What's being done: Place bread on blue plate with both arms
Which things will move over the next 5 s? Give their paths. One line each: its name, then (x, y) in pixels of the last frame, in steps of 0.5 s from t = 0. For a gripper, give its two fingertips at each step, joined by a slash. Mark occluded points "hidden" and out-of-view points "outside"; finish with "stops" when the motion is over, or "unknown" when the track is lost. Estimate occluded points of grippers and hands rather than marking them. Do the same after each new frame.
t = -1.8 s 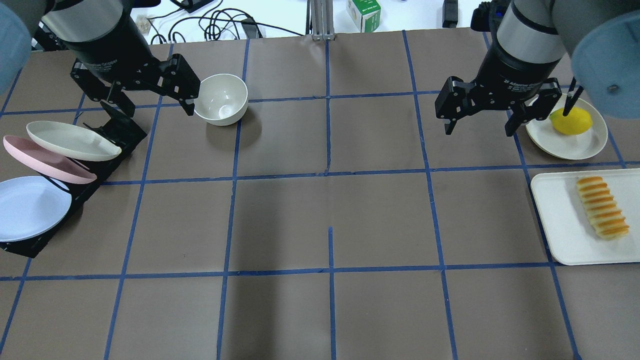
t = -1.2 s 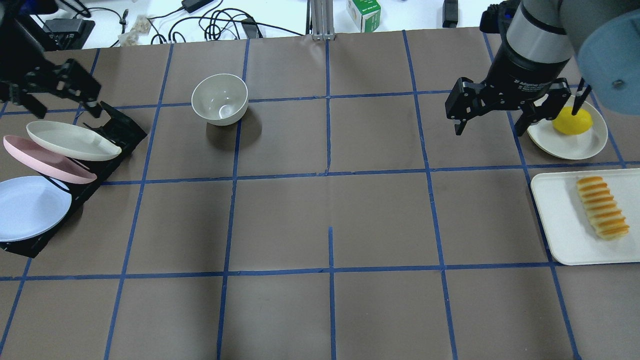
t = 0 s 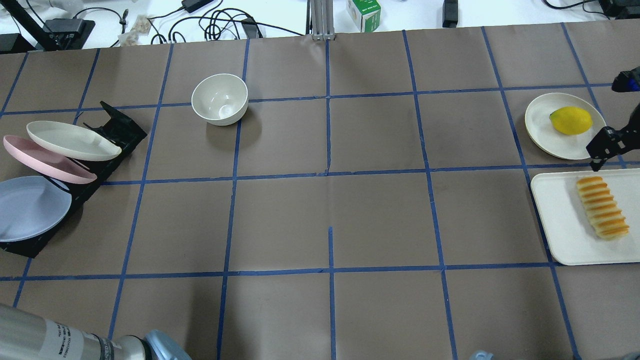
blue plate: (25, 208) (25, 208) (25, 208) (23, 209) (21, 211) (20, 213) (44, 212) (78, 212) (112, 211) (229, 173) (318, 167)
ridged golden bread: (602, 207) (602, 207) (602, 207) (604, 205) (606, 203) (608, 201) (596, 186) (579, 167) (561, 147) (517, 138) (506, 135)
robot's left gripper: outside outside outside outside outside outside outside outside (80, 205)/(80, 205) (197, 167)/(197, 167) (283, 169)/(283, 169)
robot's right gripper: (595, 168)/outside (600, 182)/outside (586, 197)/(623, 196) (578, 203)/(616, 202) (578, 206)/(608, 206) (595, 200)/(603, 199) (591, 180)/(598, 179) (575, 156)/(582, 156) (547, 142)/(554, 142) (504, 132)/(512, 133) (496, 130)/(504, 130)

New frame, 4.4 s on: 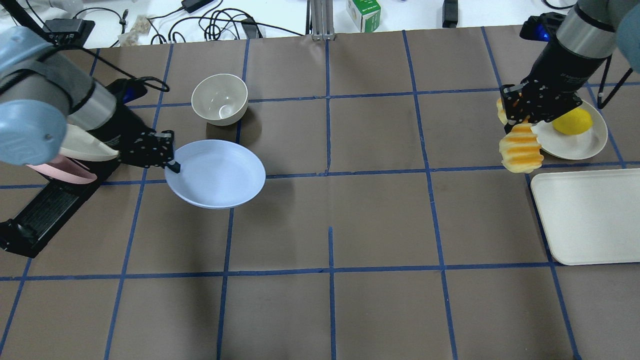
blue plate: (215, 174) (308, 168) (323, 174) (328, 181) (333, 189) stops
ridged golden bread: (518, 139) (509, 135) (468, 140) (424, 146) (380, 152) (348, 171) (332, 190) (331, 193) (322, 191) stops
robot's left gripper: (180, 171)/(180, 171) (276, 166)/(276, 166) (298, 186)/(298, 186) (269, 168)/(292, 162) (208, 141)/(250, 140) (155, 127)/(204, 131) (148, 128)/(200, 130) (147, 125)/(199, 127) stops
robot's right gripper: (508, 133)/(515, 134) (497, 130)/(504, 130) (475, 128)/(482, 129) (430, 125)/(437, 126) (375, 136)/(381, 137) (341, 159)/(348, 159) (327, 179)/(333, 180) (322, 184)/(341, 184) (317, 182)/(347, 183) (319, 163)/(357, 167) (385, 124)/(427, 130)

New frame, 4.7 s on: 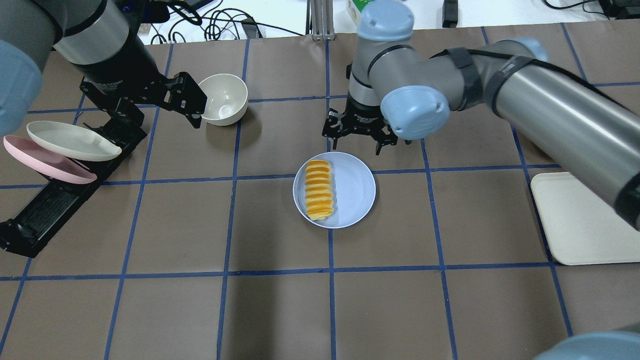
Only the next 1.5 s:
robot's right gripper: (337, 147)/(376, 152) (411, 115)/(457, 121) (435, 114)/(487, 118) (439, 118)/(491, 121)

